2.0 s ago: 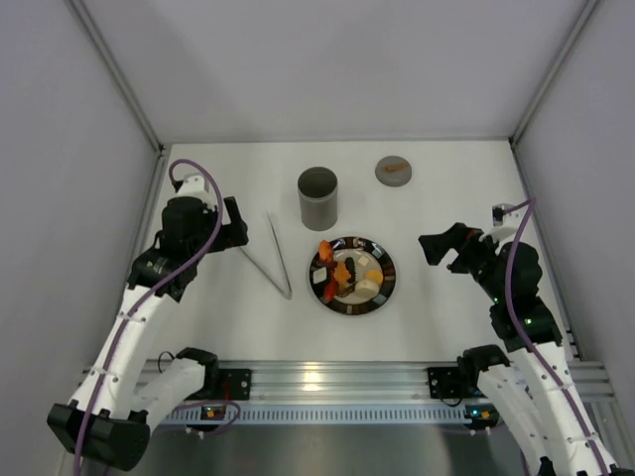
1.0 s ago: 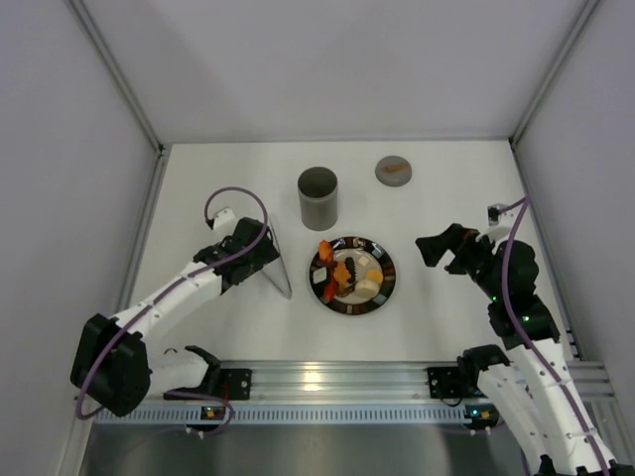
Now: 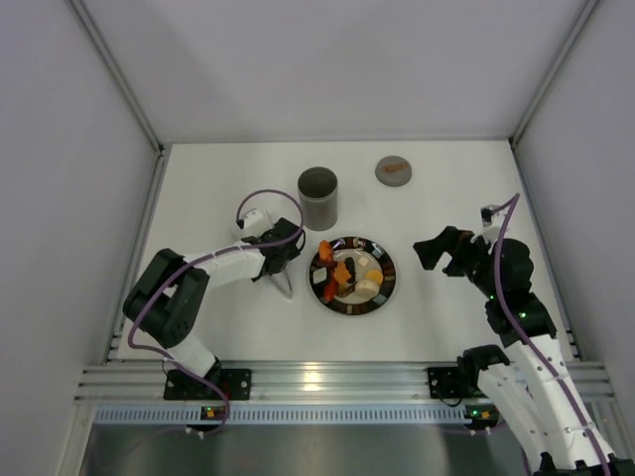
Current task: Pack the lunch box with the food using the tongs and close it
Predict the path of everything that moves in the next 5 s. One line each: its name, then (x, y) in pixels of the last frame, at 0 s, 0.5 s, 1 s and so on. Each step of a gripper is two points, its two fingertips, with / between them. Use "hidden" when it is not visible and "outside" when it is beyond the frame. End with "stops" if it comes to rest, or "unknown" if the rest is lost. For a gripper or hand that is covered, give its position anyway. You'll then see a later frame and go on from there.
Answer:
robot's left gripper: (257, 268)/(284, 251) (255, 268)/(279, 255) (257, 264)/(282, 256) (251, 276)/(279, 267) (251, 276)/(277, 266) (255, 271)/(282, 263) (255, 271)/(285, 263) (255, 269)/(284, 261) (256, 267)/(285, 259) (259, 265)/(284, 259) (257, 271)/(277, 267)
robot's right gripper: (416, 244)/(446, 246) (412, 252)/(440, 255) (413, 251)/(440, 255) (414, 254)/(439, 258) (414, 254)/(440, 259) (414, 255)/(439, 260) (413, 255)/(439, 260) (413, 256)/(439, 261) (413, 259)/(438, 264) stops

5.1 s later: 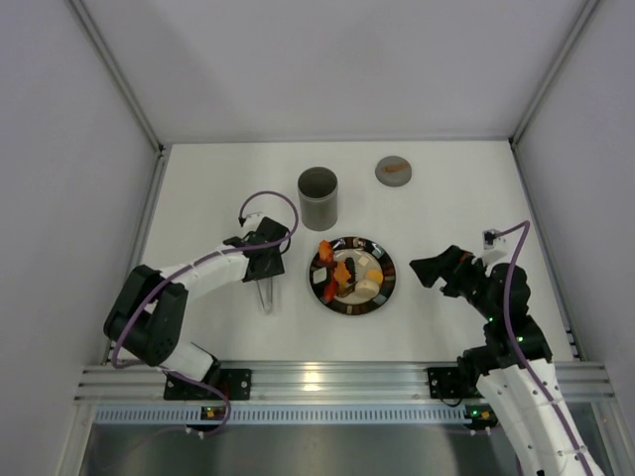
robot's left gripper: (252, 274)/(273, 270) (250, 278)/(271, 274) (252, 282)/(274, 276) (254, 272)/(282, 265) (252, 275)/(280, 267) (253, 275)/(282, 268) (256, 276)/(285, 270) (256, 278)/(284, 270) (256, 278)/(283, 270) (256, 278)/(279, 272) (256, 286)/(270, 283)

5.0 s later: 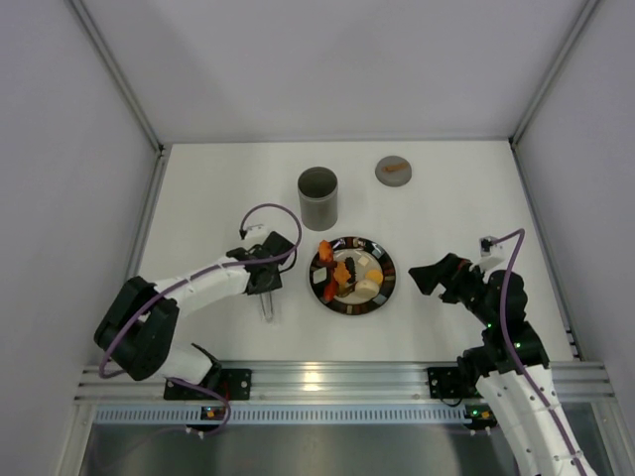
metal tongs: (265, 275) (258, 252) (257, 255) (262, 262) (276, 273) (288, 284) (294, 289) (297, 291) stops
robot's left gripper: (256, 286)/(270, 283) (251, 272)/(269, 268) (253, 264)/(268, 262) (253, 269)/(265, 268) (263, 279)/(276, 281) (275, 295)/(291, 300) (276, 295)/(292, 301) (279, 297)/(296, 303) stops

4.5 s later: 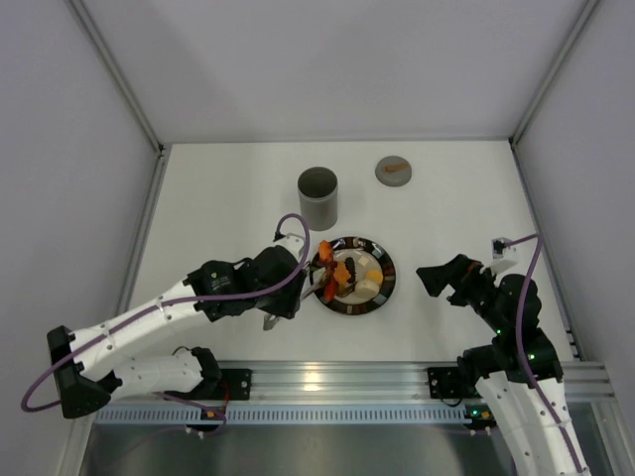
metal tongs: (298, 293) (298, 293) (300, 294) (301, 296) (302, 296) (302, 291) (303, 286) (305, 271) (309, 230) (297, 199) (302, 196)
white tofu cube: (319, 275) (319, 275) (319, 275) (319, 275) (319, 275) (320, 274) (323, 267) (325, 246) (331, 209) hidden hidden
robot's left gripper: (281, 299)/(298, 306) (281, 300)/(299, 307) (282, 302)/(300, 309) (284, 304)/(302, 310) (286, 305)/(301, 310) (289, 299)/(303, 304) (290, 294)/(304, 299) (290, 279)/(304, 284) (300, 228)/(315, 231) (284, 206)/(299, 207) (291, 203)/(305, 205)

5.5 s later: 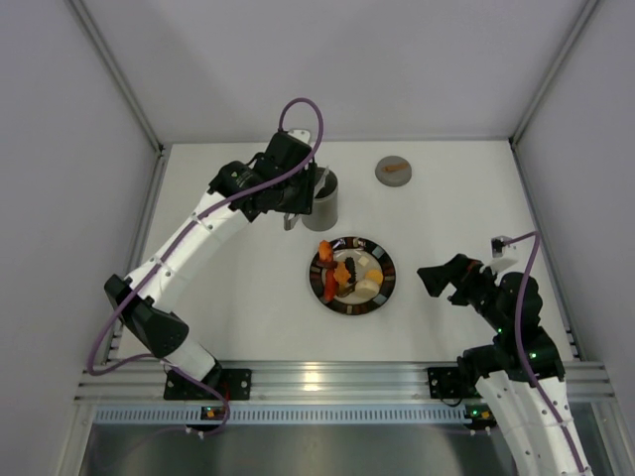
metal tongs: (304, 195) (307, 203) (316, 253) (314, 284) (321, 286) (325, 286) (327, 286) (328, 287) (327, 287) (327, 282) (325, 271)
robot's left gripper: (290, 203)/(309, 205) (292, 200)/(311, 203) (300, 257)/(317, 264) (297, 289)/(315, 299) (303, 290)/(322, 300) (307, 291)/(326, 301) (308, 291)/(327, 301) (311, 293)/(327, 302) (313, 294)/(325, 300) (311, 290)/(323, 297) (311, 278)/(323, 284)

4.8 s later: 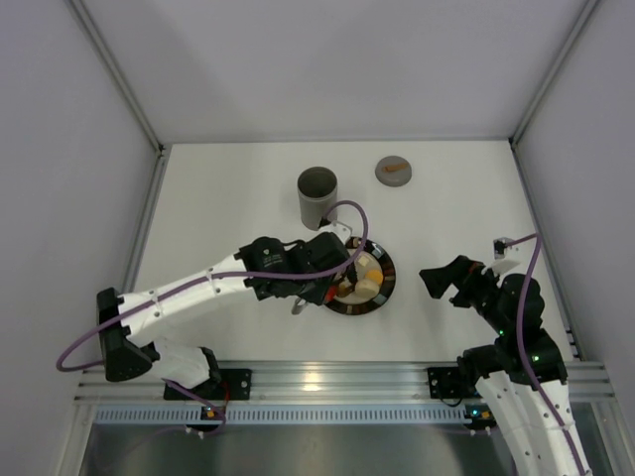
metal tongs: (325, 279) (323, 255) (306, 212) (301, 201) (306, 200) (307, 200) (301, 216) (300, 253) (303, 263) (308, 261) (314, 263)
orange fried nugget: hidden (344, 226) (322, 183) hidden hidden hidden hidden hidden hidden hidden hidden
robot's left gripper: (310, 285)/(322, 292) (312, 259)/(324, 265) (295, 216)/(308, 219) (288, 204)/(301, 207) (292, 207)/(307, 210) (291, 206)/(310, 210) (284, 222)/(303, 228) (280, 271)/(299, 277) (288, 266)/(308, 271) (294, 266)/(314, 270) (299, 268)/(317, 273)

